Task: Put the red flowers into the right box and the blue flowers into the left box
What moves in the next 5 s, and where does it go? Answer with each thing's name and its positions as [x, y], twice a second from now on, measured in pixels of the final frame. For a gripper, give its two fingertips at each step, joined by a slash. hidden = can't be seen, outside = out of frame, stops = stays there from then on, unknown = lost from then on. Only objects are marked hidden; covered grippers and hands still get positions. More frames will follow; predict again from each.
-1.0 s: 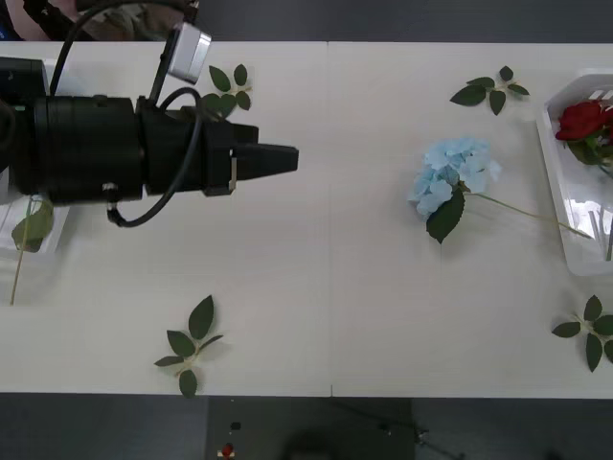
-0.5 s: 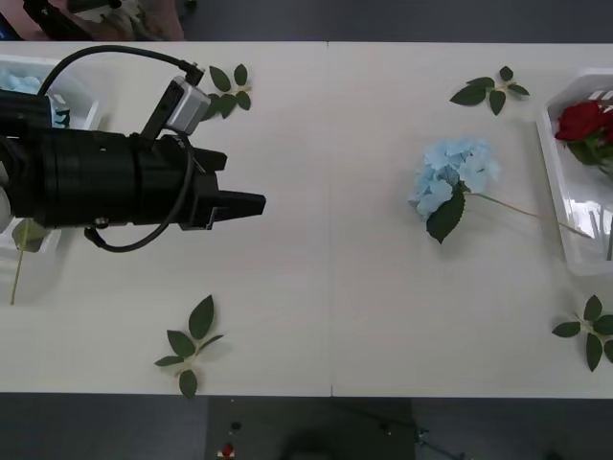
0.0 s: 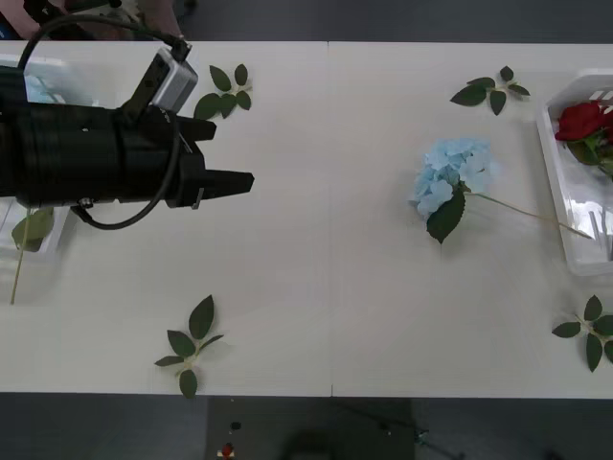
blue hydrangea flower: [462, 186] [462, 186] [462, 186] [460, 185] [455, 153] [446, 101] [437, 49] [413, 32] [385, 25] [356, 17] [313, 17]
robot's left gripper: [247, 178]/[214, 132] [259, 163]/[224, 121] [258, 165]/[225, 119] [257, 174]/[228, 123] [232, 191]/[217, 137] [230, 194]/[217, 140] [270, 182]/[252, 138] [336, 140]/[313, 115] [367, 123]/[350, 114] [357, 118]/[357, 118] [306, 119]/[306, 119]
robot's right gripper: outside [551, 200]/[581, 172] [490, 210]/[518, 187] [480, 217]/[503, 199] [482, 200]/[483, 200] [444, 150]/[444, 150] [403, 73]/[403, 73] [366, 55]/[366, 55] [312, 43]/[313, 43] [311, 42]/[311, 42] [305, 45]/[320, 45]

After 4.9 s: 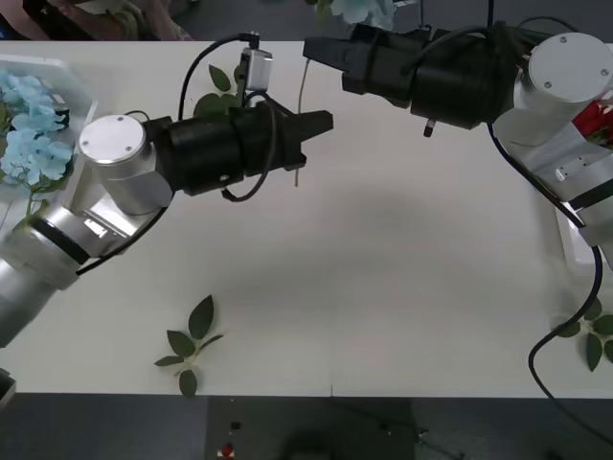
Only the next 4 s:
blue hydrangea flower: [345, 13] [187, 31] [6, 117] hidden hidden hidden hidden hidden hidden
robot's left gripper: [331, 117]/[331, 117] [145, 135]/[145, 135] outside outside outside outside [6, 121]/outside [210, 112]/[185, 75] [214, 157]/[194, 103]
robot's right gripper: [306, 42]/[316, 43] [305, 61]/[327, 57] [385, 140]/[392, 107] [344, 204]/[346, 161] [365, 175]/[370, 128] [352, 166]/[358, 117] [352, 165]/[358, 115] [351, 170]/[359, 112] [351, 171]/[359, 112]

